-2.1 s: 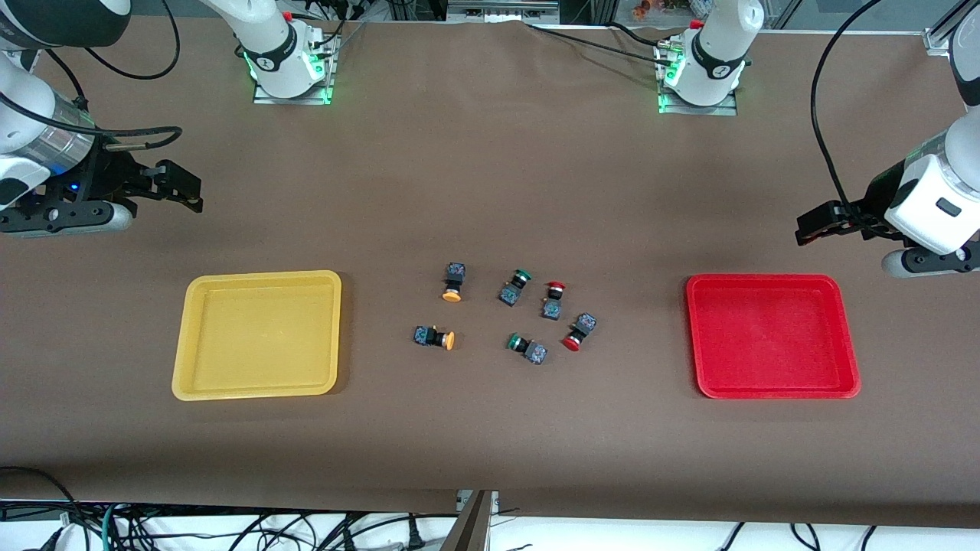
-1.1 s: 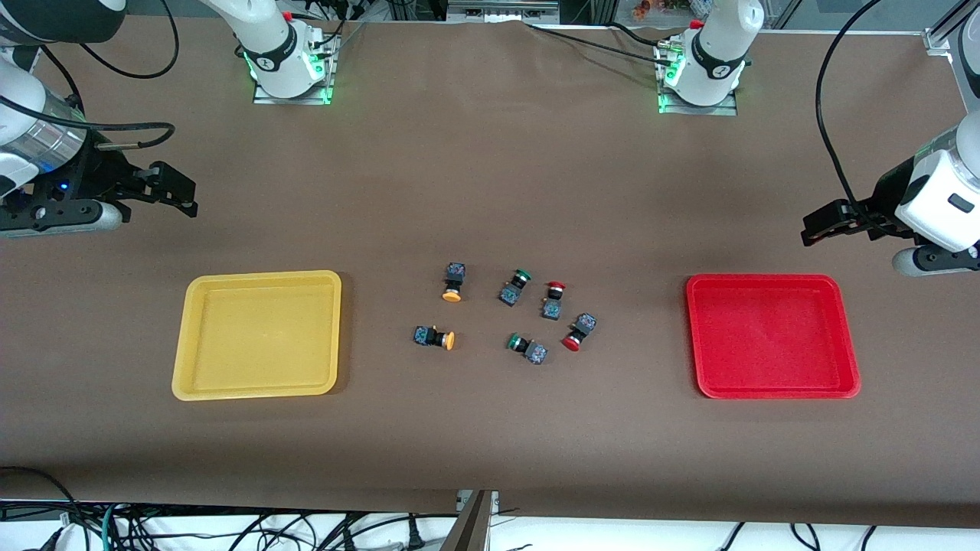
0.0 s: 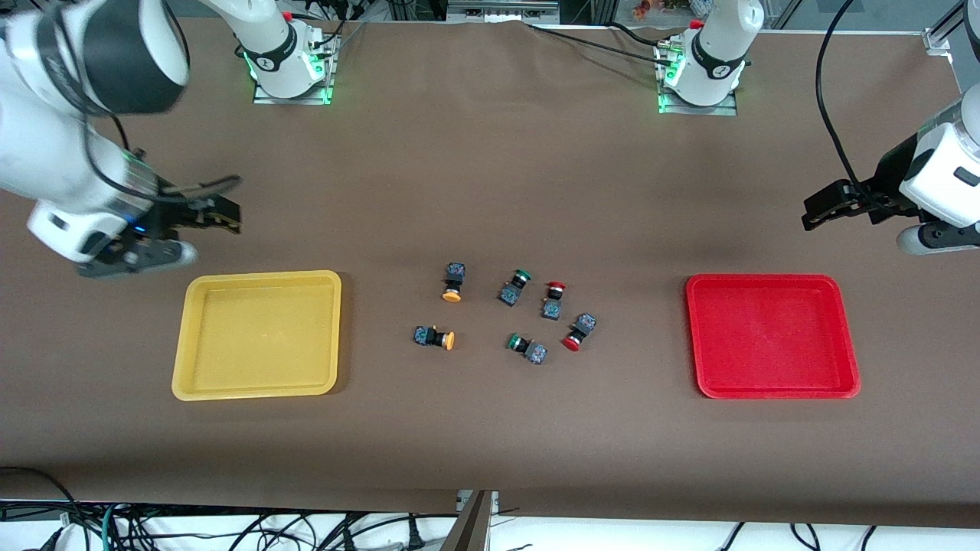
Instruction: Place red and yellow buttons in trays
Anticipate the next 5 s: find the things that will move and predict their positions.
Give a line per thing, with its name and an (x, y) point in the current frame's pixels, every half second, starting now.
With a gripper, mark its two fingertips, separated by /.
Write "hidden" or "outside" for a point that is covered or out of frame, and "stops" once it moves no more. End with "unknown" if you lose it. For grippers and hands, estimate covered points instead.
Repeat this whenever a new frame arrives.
yellow push button: (453, 282) (453, 282) (453, 282) (453, 282) (453, 282) (447, 283) (380, 294) (313, 305) (270, 312) stops
robot's left gripper: (806, 224)/(867, 218) (808, 228)/(868, 220) (812, 232)/(870, 223) (798, 238)/(855, 231) (735, 250)/(791, 248) (680, 280)/(732, 282) (600, 298)/(647, 301) (572, 315)/(616, 317) (548, 314)/(591, 318) (533, 305)/(573, 310) (531, 304)/(570, 308)
robot's right gripper: (180, 239)/(235, 229) (304, 282)/(348, 275) (383, 293)/(424, 291) (418, 289)/(456, 295) (432, 280)/(468, 289) (440, 277)/(465, 282) (430, 279)/(447, 282) (305, 303)/(323, 299) (255, 310)/(273, 305) (243, 318)/(281, 308) (309, 323)/(350, 307)

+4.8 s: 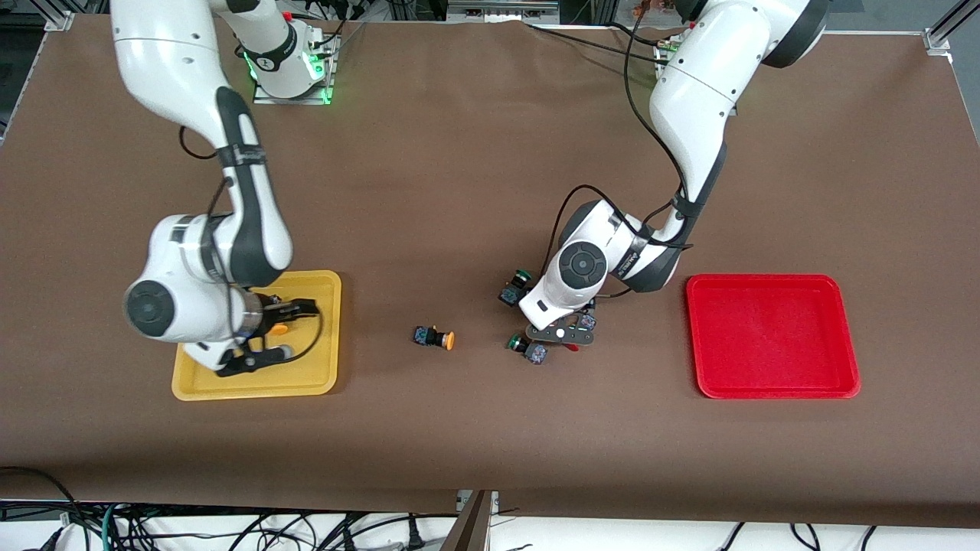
yellow push button: (433, 337) (433, 337) (433, 337) (433, 337) (435, 338) (406, 343) (330, 330) (299, 317) (303, 314) (308, 315) (313, 315)
red push button: hidden hidden hidden (643, 321) (725, 332) (785, 333) (801, 327) (805, 323) hidden hidden hidden
robot's left gripper: (532, 305)/(571, 309) (534, 305)/(568, 308) (551, 312)/(569, 314) (609, 325)/(628, 325) (715, 342)/(734, 345) (779, 340)/(798, 341) (787, 328)/(805, 328) (790, 326)/(807, 326) (794, 330)/(812, 330) (786, 333)/(828, 334) (713, 333)/(755, 345)
robot's right gripper: (267, 322)/(308, 312) (349, 336)/(387, 312) (396, 345)/(425, 314) (405, 347)/(433, 317) (412, 344)/(430, 323) (396, 345)/(409, 332) (300, 328)/(316, 317) (279, 307)/(296, 301) (286, 304)/(303, 301) (283, 301)/(319, 299) (258, 306)/(299, 301)

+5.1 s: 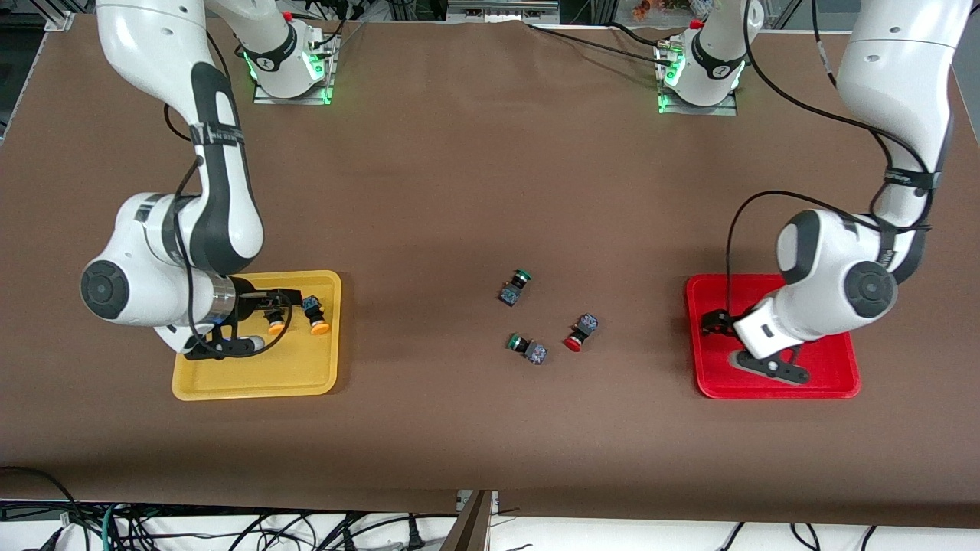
red push button: (579, 332) (579, 332) (579, 332) (579, 332) (591, 342) (662, 352) (721, 321) (738, 315) stops
robot's left gripper: (704, 332)/(746, 345) (622, 328)/(661, 348) (581, 321)/(617, 342) (567, 315)/(603, 334) (577, 327)/(597, 337) (651, 344)/(670, 349) (722, 322)/(741, 324) (726, 310)/(744, 312) (726, 313)/(754, 314) (738, 319)/(784, 318) (774, 293)/(827, 291)
robot's right gripper: (257, 305)/(298, 301) (246, 280)/(294, 276) (185, 233)/(238, 226) (159, 206)/(215, 198) (138, 202)/(197, 195) (127, 200)/(188, 193) (109, 200)/(172, 193) stops

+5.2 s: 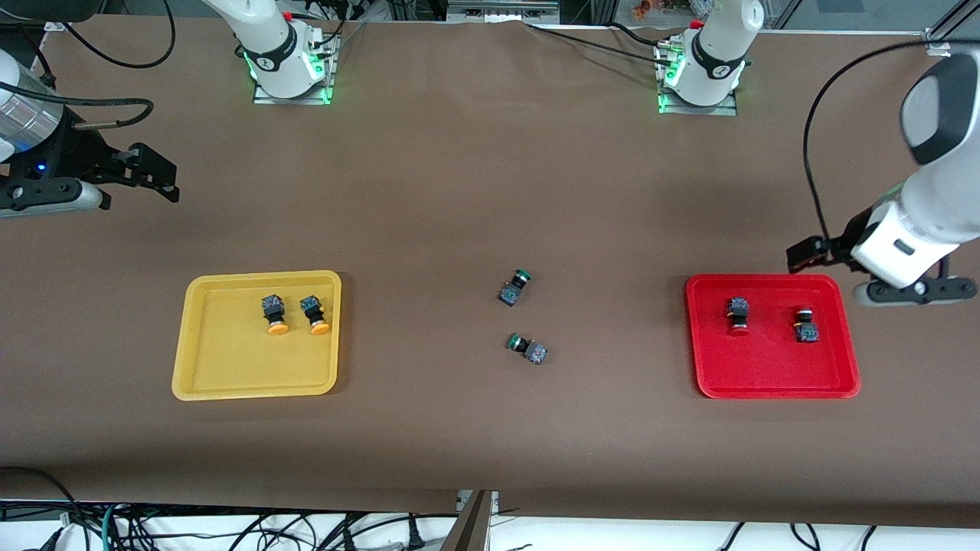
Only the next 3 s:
robot's left gripper: (792, 267)/(848, 265) (815, 221)/(875, 217) (830, 214)/(889, 209) (832, 219)/(890, 212) (826, 219)/(884, 213) stops

